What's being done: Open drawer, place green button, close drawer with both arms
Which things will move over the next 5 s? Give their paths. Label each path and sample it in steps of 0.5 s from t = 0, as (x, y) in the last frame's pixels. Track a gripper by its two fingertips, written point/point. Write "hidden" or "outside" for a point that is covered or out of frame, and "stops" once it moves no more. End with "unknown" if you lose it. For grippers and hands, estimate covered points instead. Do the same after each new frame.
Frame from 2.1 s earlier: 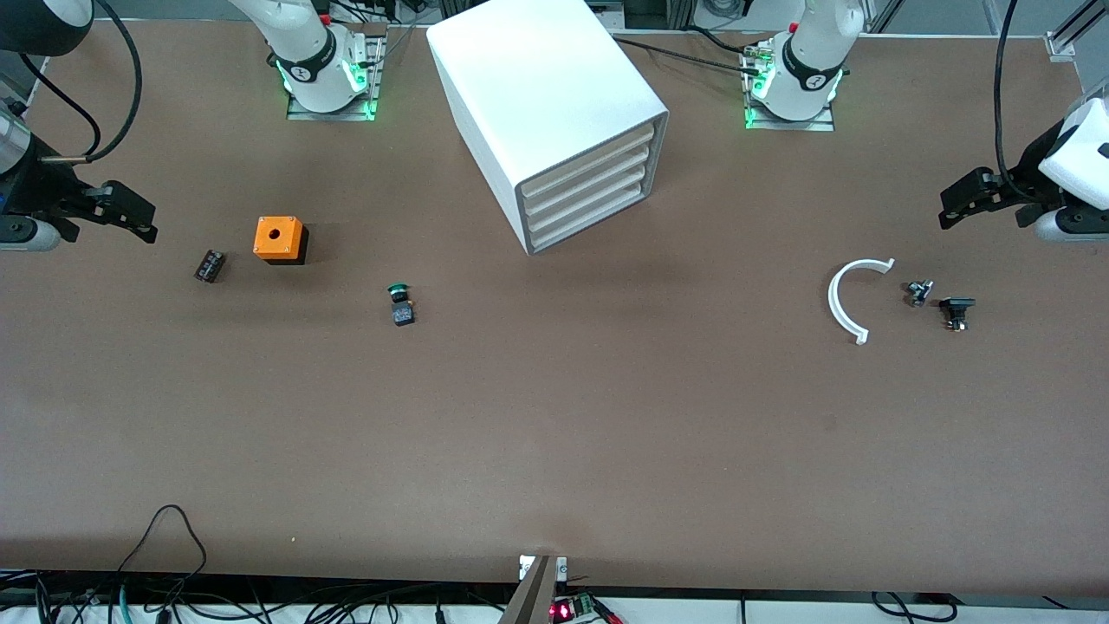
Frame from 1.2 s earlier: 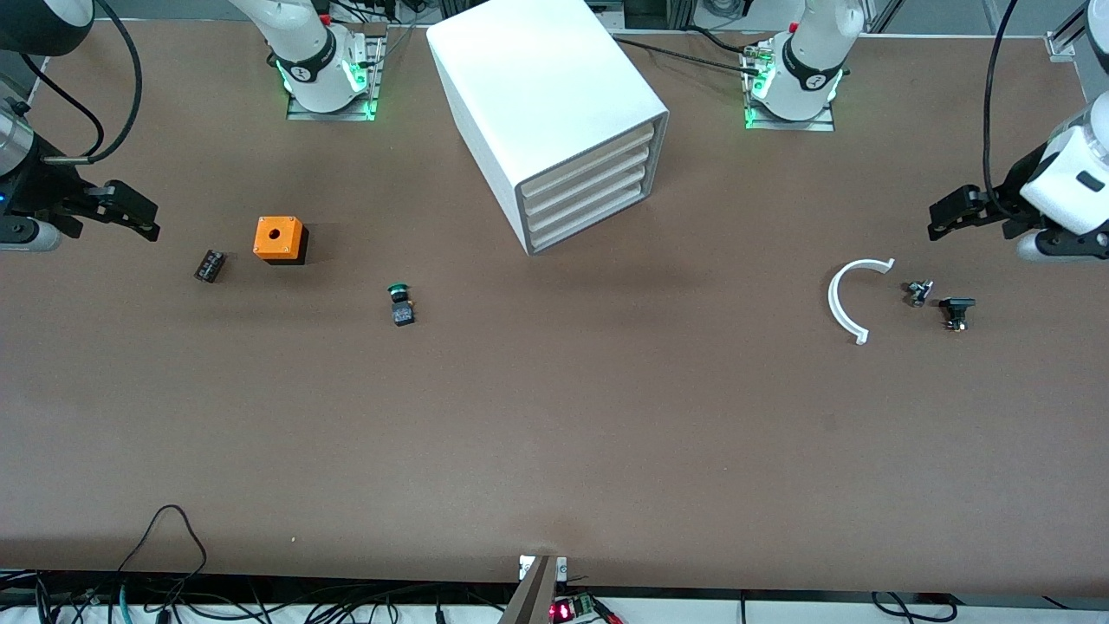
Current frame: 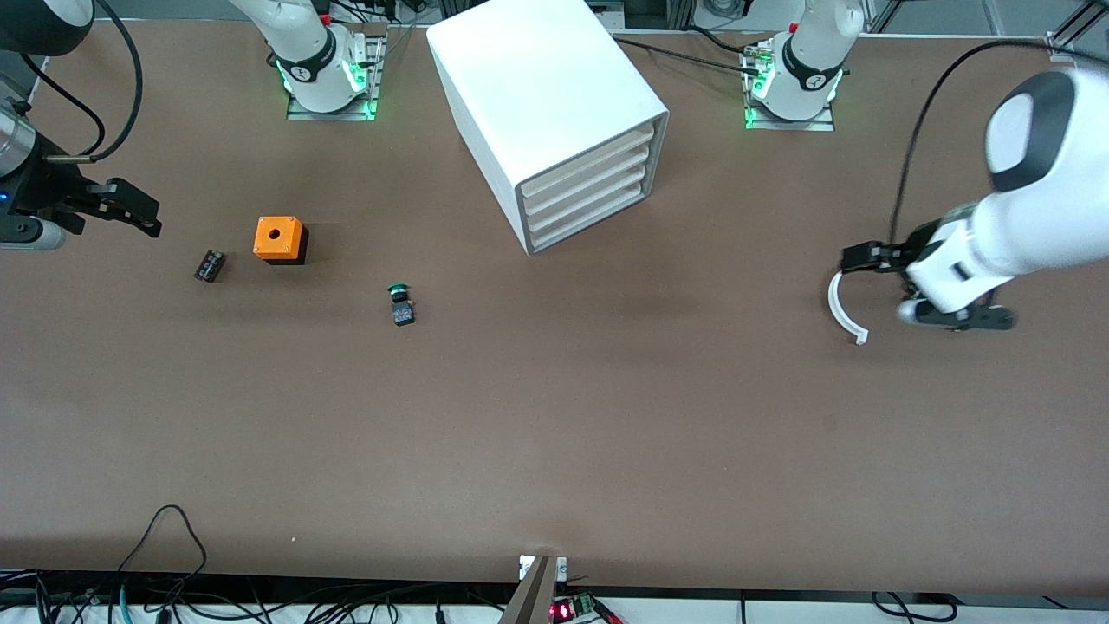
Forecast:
green push button: (402, 305) (402, 305) (402, 305) (402, 305) (402, 305) (402, 305) (402, 305) (404, 306) (408, 310) (416, 316) (446, 326)
white drawer: (568, 177) (568, 177) (568, 177) (568, 177) (569, 177) (584, 200) (606, 229) stops
robot's left gripper: (841, 267)/(897, 272) (683, 259)/(719, 261) (620, 231)/(641, 241) (599, 202)/(619, 215) (592, 184)/(602, 191) (614, 224)/(618, 227) (637, 266)/(649, 274) (758, 323)/(776, 331) (852, 312)/(886, 335) (942, 251)/(1004, 269) (969, 236)/(1039, 242)
robot's right gripper: (84, 228)/(154, 231) (93, 233)/(162, 236) (164, 273)/(226, 271) (266, 302)/(322, 292) (336, 312)/(384, 297) (368, 309)/(412, 293) (378, 314)/(420, 298) (384, 315)/(421, 301) (395, 319)/(414, 311) (395, 337)/(416, 329) (435, 335)/(458, 321)

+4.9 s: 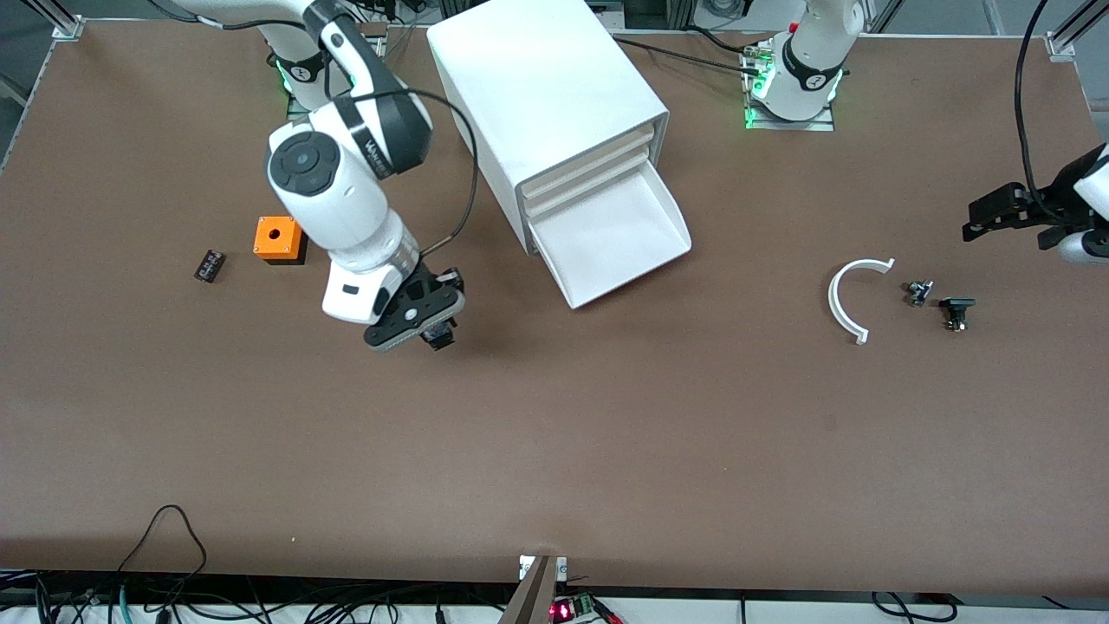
green push button: (438, 331) (510, 287) (591, 249) (598, 233) (601, 226) (601, 228) (601, 229) (601, 229) (601, 229) (599, 226) (591, 212)
robot's left gripper: (966, 235)/(1036, 243) (974, 236)/(1043, 241) (973, 236)/(1043, 241) (975, 236)/(1045, 241) (975, 236)/(1045, 241) (973, 247)/(1044, 252) (962, 272)/(1032, 278) (869, 306)/(931, 310) (717, 349)/(766, 344) (631, 324)/(674, 315) (611, 274)/(653, 269)
robot's right gripper: (427, 337)/(450, 324) (526, 300)/(540, 278) (598, 262)/(599, 240) (607, 234)/(600, 214) (607, 238)/(601, 219) (607, 238)/(600, 219) (617, 251)/(606, 211) (596, 265)/(595, 217) (484, 317)/(523, 275) (350, 325)/(413, 315) (164, 297)/(231, 309)

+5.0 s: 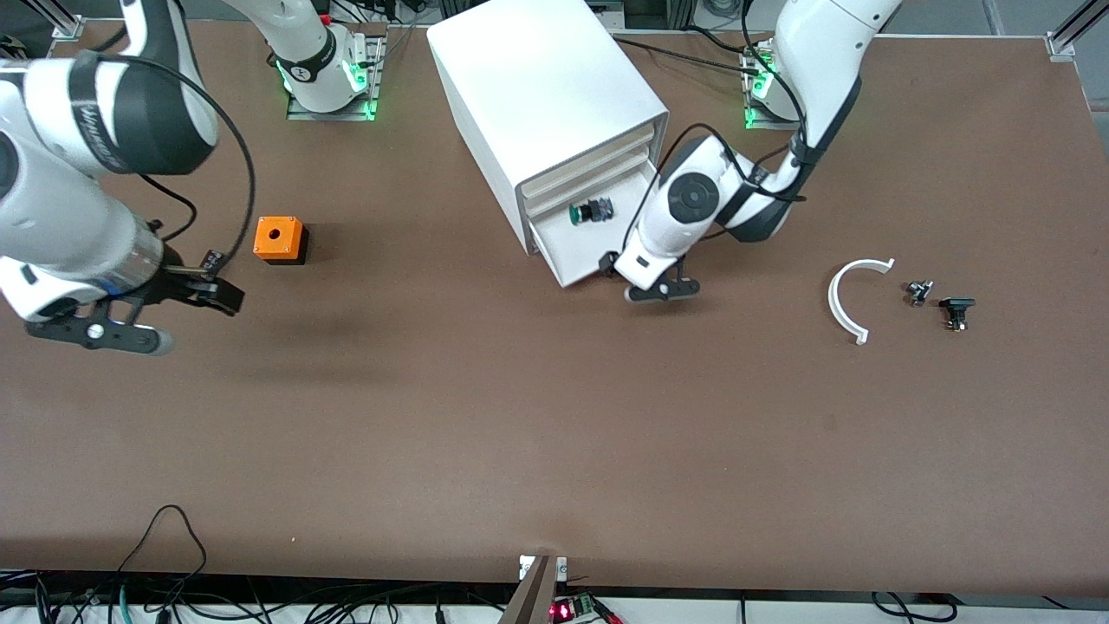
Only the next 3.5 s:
white drawer: (596, 213) (568, 177) stops
robot's left gripper: (610, 272)/(652, 267) (584, 220)/(627, 223) (586, 217)/(629, 219) (658, 285)/(703, 276) (780, 277)/(839, 269) (935, 245)/(1004, 241) (948, 238)/(1017, 234) (947, 238)/(1016, 234)
robot's right gripper: (162, 296)/(228, 308) (96, 278)/(165, 293) (72, 267)/(142, 274) (82, 242)/(151, 247) (85, 226)/(154, 228) stops

